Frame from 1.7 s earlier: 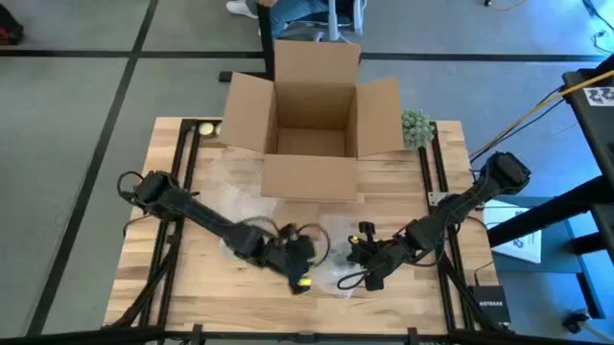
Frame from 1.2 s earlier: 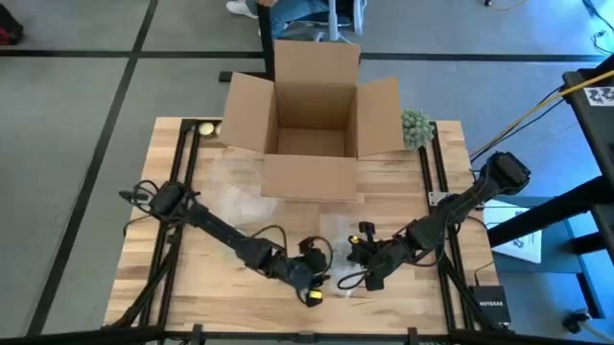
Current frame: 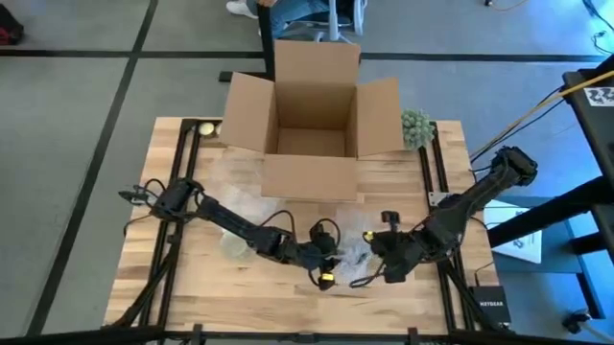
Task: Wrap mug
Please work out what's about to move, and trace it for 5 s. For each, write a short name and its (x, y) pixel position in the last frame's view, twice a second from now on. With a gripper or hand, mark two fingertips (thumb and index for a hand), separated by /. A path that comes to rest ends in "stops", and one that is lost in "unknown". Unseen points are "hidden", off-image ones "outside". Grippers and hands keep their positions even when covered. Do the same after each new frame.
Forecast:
left gripper: (342, 260)/(341, 254) (345, 259)/(345, 253) (348, 249)/(347, 243) (348, 251)/(347, 244) (347, 251)/(346, 245) (337, 251)/(334, 241) (341, 254)/(337, 240) (345, 257)/(341, 240) (347, 259)/(343, 240) stops
right gripper: (369, 248)/(366, 236) (366, 257)/(366, 241) (358, 260)/(360, 245) (347, 243)/(355, 227) (340, 249)/(342, 235) stops

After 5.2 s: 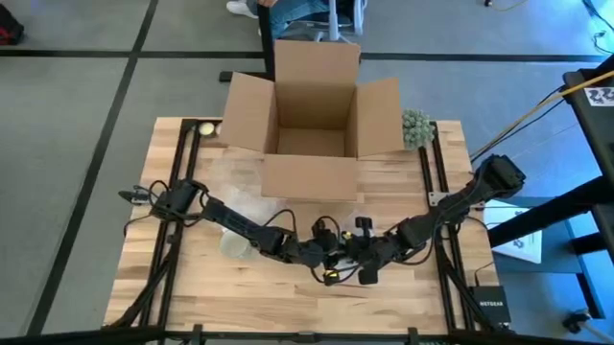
left gripper: (349, 262)/(345, 242) (350, 259)/(348, 246) (351, 257)/(350, 249) (352, 257)/(351, 250) (352, 257)/(351, 250) (353, 257)/(352, 250) (354, 257)/(353, 250) (354, 257)/(353, 250) (354, 259)/(352, 252) (354, 263)/(353, 256) (350, 266)/(349, 259)
right gripper: (340, 252)/(342, 237) (340, 253)/(342, 238) (341, 253)/(342, 238) (341, 253)/(342, 238) (341, 252)/(343, 237) (346, 249)/(344, 235) (350, 247)/(346, 232) (367, 242)/(364, 230) (378, 245)/(378, 234) (365, 259)/(370, 246) (356, 268)/(360, 254)

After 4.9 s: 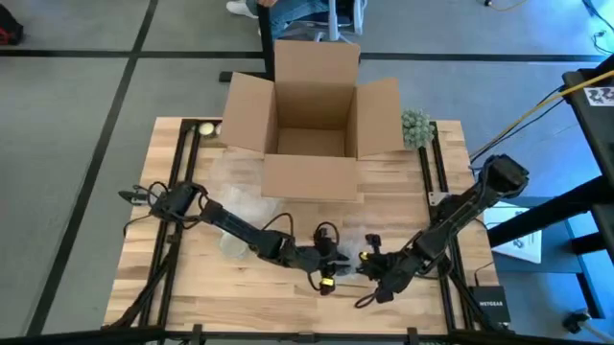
bubble wrap sheet: (345, 252) (343, 253) (340, 254) (337, 256) (335, 257) (336, 257) (338, 257) (337, 257) (333, 258) (330, 259) (328, 260)
left gripper: (351, 266)/(349, 259) (347, 266)/(346, 259) (345, 269)/(343, 262) (345, 268)/(343, 261) (345, 258)/(343, 249) (345, 260)/(343, 250) (344, 260)/(343, 253) (344, 260)/(343, 254) (344, 260)/(342, 252) (335, 262)/(332, 251) (325, 265)/(322, 254)
right gripper: (356, 271)/(361, 257) (358, 255)/(357, 243) (350, 255)/(352, 242) (348, 262)/(346, 248) (346, 262)/(345, 248) (345, 263)/(344, 248) (350, 260)/(353, 244) (343, 258)/(345, 243) (339, 258)/(340, 245) (334, 256)/(334, 238) (330, 254)/(330, 232)

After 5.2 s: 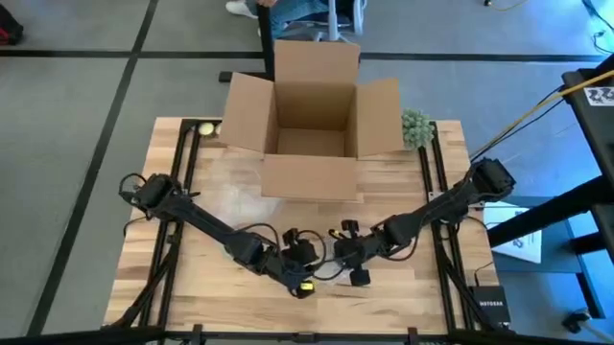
left gripper: (322, 265)/(319, 255) (332, 275)/(328, 261) (342, 266)/(338, 255) (343, 261)/(341, 253) stops

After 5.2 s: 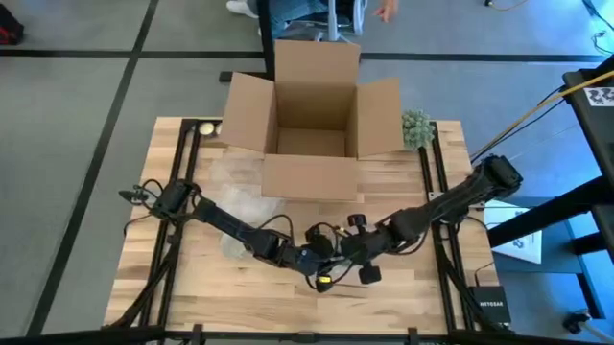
left gripper: (343, 260)/(342, 252) (343, 260)/(342, 252) (344, 260)/(342, 252) (344, 260)/(342, 252) (344, 260)/(342, 252) (344, 260)/(342, 252) (344, 260)/(342, 252) (344, 260)/(342, 252) (344, 260)/(342, 252) (344, 266)/(342, 255) (323, 272)/(321, 260)
right gripper: (337, 249)/(335, 228) (335, 249)/(334, 230) (339, 247)/(337, 227) (338, 246)/(336, 225) (341, 244)/(337, 224) (345, 243)/(340, 224) (350, 244)/(344, 227) (349, 256)/(345, 241) (341, 263)/(339, 247) (338, 265)/(341, 249) (335, 268)/(342, 251)
human hand: (375, 14)/(385, 23) (371, 17)/(381, 26) (374, 22)/(387, 38) (377, 21)/(386, 31) (376, 24)/(386, 34) (373, 29)/(384, 40) (367, 32)/(377, 41) (369, 37)/(376, 44) (364, 37)/(375, 44) (359, 39)/(370, 45) (354, 39)/(365, 44)

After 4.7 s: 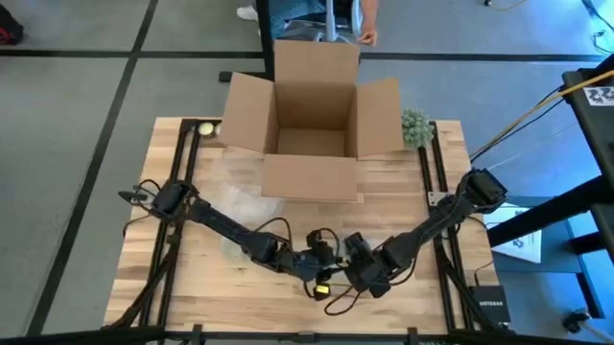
pale mug: (336, 259) (338, 261) (328, 249) (327, 100) (318, 104) (313, 120) (310, 129) (310, 136) (311, 135) (315, 136) (323, 137)
bubble wrap sheet: (338, 258) (340, 260) (335, 248) (330, 101) (320, 105) (315, 122) (311, 132) (309, 139) (310, 138) (313, 139) (320, 141)
left gripper: (343, 269)/(342, 257) (310, 274)/(307, 262) (282, 277)/(279, 265) (285, 273)/(282, 262) (291, 268)/(288, 259) (293, 267)/(291, 257) (294, 266)/(291, 257) (295, 265)/(292, 257) (295, 265)/(292, 257) (293, 260)/(290, 252) (293, 253)/(289, 244)
right gripper: (338, 265)/(342, 249) (334, 270)/(342, 253) (330, 257)/(336, 240) (322, 123)/(326, 104) (311, 125)/(313, 107) (307, 135)/(308, 118) (305, 138)/(306, 121) (307, 144)/(305, 117) (327, 137)/(331, 118) (359, 162)/(362, 145) (369, 172)/(373, 156)
human hand: (358, 40)/(367, 45) (352, 37)/(364, 43) (350, 40)/(356, 49) (271, 13)/(278, 19) (254, 7)/(262, 13) stops

